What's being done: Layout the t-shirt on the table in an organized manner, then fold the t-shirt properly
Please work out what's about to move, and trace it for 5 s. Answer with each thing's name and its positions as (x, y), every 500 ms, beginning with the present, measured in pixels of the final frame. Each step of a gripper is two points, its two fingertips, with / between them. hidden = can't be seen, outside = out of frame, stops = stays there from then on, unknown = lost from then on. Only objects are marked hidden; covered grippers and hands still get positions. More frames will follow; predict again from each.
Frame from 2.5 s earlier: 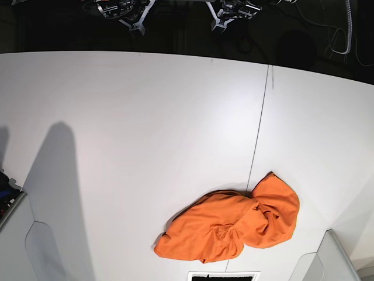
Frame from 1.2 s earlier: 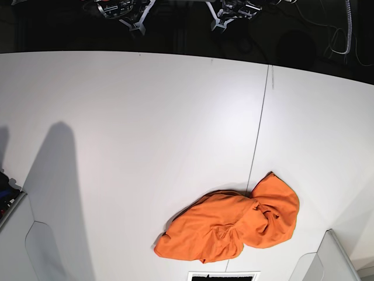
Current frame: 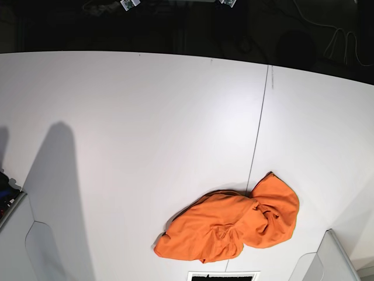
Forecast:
orange t-shirt: (231, 223) (231, 223) (231, 223) (231, 223) (231, 223) (231, 223) (231, 223) (232, 218) (240, 188) (239, 166) (240, 166)
robot's left gripper: outside (222, 13)/(217, 11) (266, 49)/(260, 47) (302, 127)/(285, 118) (266, 198)/(249, 188) (262, 188)/(245, 180) (270, 193)/(254, 184) (248, 162)/(247, 161) (236, 89)/(235, 87) (222, 64)/(220, 62) (249, 102)/(237, 88)
robot's right gripper: outside outside (126, 34)/(124, 35) (109, 116)/(107, 117) (89, 135)/(87, 135) (97, 135)/(94, 135) (97, 133)/(95, 133) (97, 133)/(95, 133) (96, 138)/(94, 138) (96, 137)/(94, 138) (95, 177)/(92, 177)

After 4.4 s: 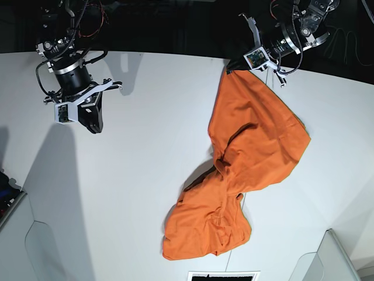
orange t-shirt: (239, 166) (240, 166) (240, 166) (241, 165) (236, 162) (217, 151) (214, 149) stops
robot's left gripper: (220, 61)/(219, 60) (247, 101)/(236, 86) (268, 134)/(250, 119) (288, 141)/(271, 131) (288, 137)/(271, 128) (295, 137)/(278, 128) (297, 139)/(280, 130) (285, 135)/(269, 124) (277, 143)/(262, 130) (266, 110)/(252, 96) (246, 93)/(231, 76)
robot's right gripper: (96, 137)/(94, 138) (92, 165)/(89, 165) (165, 204)/(152, 205) (195, 203)/(183, 205) (190, 197)/(189, 197) (129, 154)/(128, 154) (73, 125)/(73, 124) (115, 175)/(103, 175) (151, 183)/(140, 183) (168, 177)/(150, 177) (173, 164)/(165, 164)

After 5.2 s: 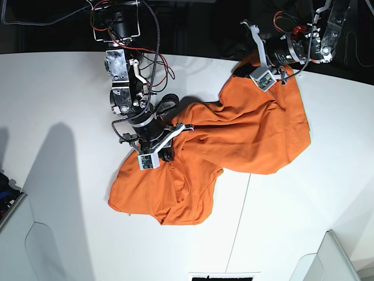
orange t-shirt: (214, 146) (208, 148) (201, 150) (194, 145) (193, 143) (182, 143) (168, 142) (156, 148) (143, 153) (169, 182) (168, 187)
robot's left gripper: (231, 75)/(218, 58) (237, 88)/(222, 70) (233, 81)/(232, 80) (222, 69)/(221, 69) (230, 74)/(218, 55) (226, 74)/(225, 73) (223, 79)/(222, 78) (218, 88)/(217, 86) (282, 168)/(280, 167) (312, 210)/(311, 209) (302, 189)/(287, 180)
robot's right gripper: (169, 165)/(168, 165) (139, 190)/(138, 190) (119, 174)/(118, 175) (111, 171)/(110, 171) (112, 171)/(111, 171) (112, 171)/(111, 171) (57, 167)/(57, 167) outside outside (73, 266)/(72, 266) (92, 274)/(71, 271)

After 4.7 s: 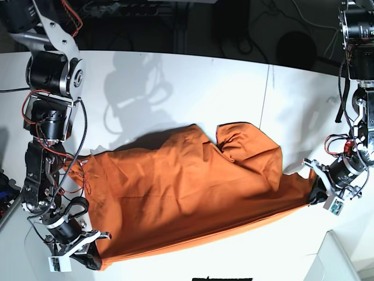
orange t-shirt: (179, 189) (161, 186) (161, 186) (161, 186) (159, 184) (155, 181) (149, 179) (143, 176) (139, 176) (139, 180) (151, 183)
robot's left gripper: (307, 206)/(306, 205) (294, 187)/(279, 177) (254, 153)/(240, 139) (228, 164)/(213, 154) (230, 161)/(229, 161) (242, 160)/(241, 159) (222, 165)/(219, 163) (236, 164)/(231, 159) (235, 164)/(230, 160) (237, 161)/(233, 157) (237, 161)/(233, 157)
robot's right gripper: (89, 272)/(88, 272) (95, 261)/(74, 258) (58, 183)/(40, 179) (78, 173)/(65, 173) (73, 164)/(72, 164) (35, 176)/(34, 176) (43, 167)/(26, 163) (25, 119)/(11, 113) (43, 131)/(36, 126) (27, 173)/(27, 173) (89, 200)/(75, 196)

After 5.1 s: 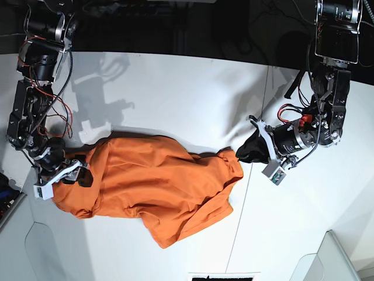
orange t-shirt: (153, 183) (151, 184) (151, 184) (151, 184) (151, 184) (152, 184) (152, 184) (152, 184) (153, 184) (155, 178) (158, 174)
robot's left gripper: (237, 161)/(233, 156) (239, 159)/(230, 150) (240, 159)/(229, 148) (239, 164)/(223, 150) (243, 162)/(226, 154) (241, 161)/(240, 160) (238, 155)/(237, 154) (239, 154)/(238, 154) (239, 154)/(238, 154) (286, 185)/(285, 185) (290, 178)/(289, 177)
robot's right gripper: (87, 192)/(73, 188) (38, 164)/(26, 157) (56, 173)/(45, 165) (58, 176)/(58, 176) (58, 180)/(58, 180) (39, 174)/(39, 174) (52, 171)/(39, 163) (64, 180)/(52, 172) (63, 183)/(63, 183) (24, 177)/(23, 177) (17, 158)/(17, 158)

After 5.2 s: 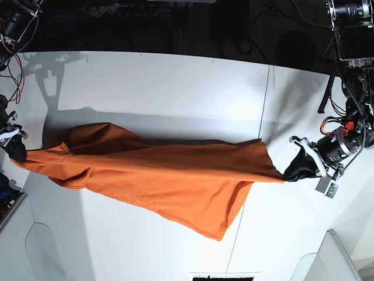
orange t-shirt: (158, 174) (157, 173) (157, 173) (157, 173) (157, 173) (154, 171) (150, 161) (150, 141) (150, 129) stops
robot's left gripper: (284, 181)/(283, 181) (275, 177)/(262, 171) (264, 151)/(252, 147) (275, 182)/(260, 177) (257, 182)/(242, 178) (252, 189)/(251, 189) (248, 120)/(247, 119) (254, 92)/(250, 85) (275, 130)/(266, 120) (238, 185)/(229, 177) (231, 193)/(221, 189)
robot's right gripper: (18, 164)/(18, 164) (30, 166)/(30, 166) (31, 166)/(31, 166) (31, 165)/(31, 165) (38, 165)/(38, 164) (34, 161)/(34, 160) (17, 125)/(17, 125) (19, 88)/(15, 86) outside (34, 178)/(24, 174) (57, 166)/(54, 166)

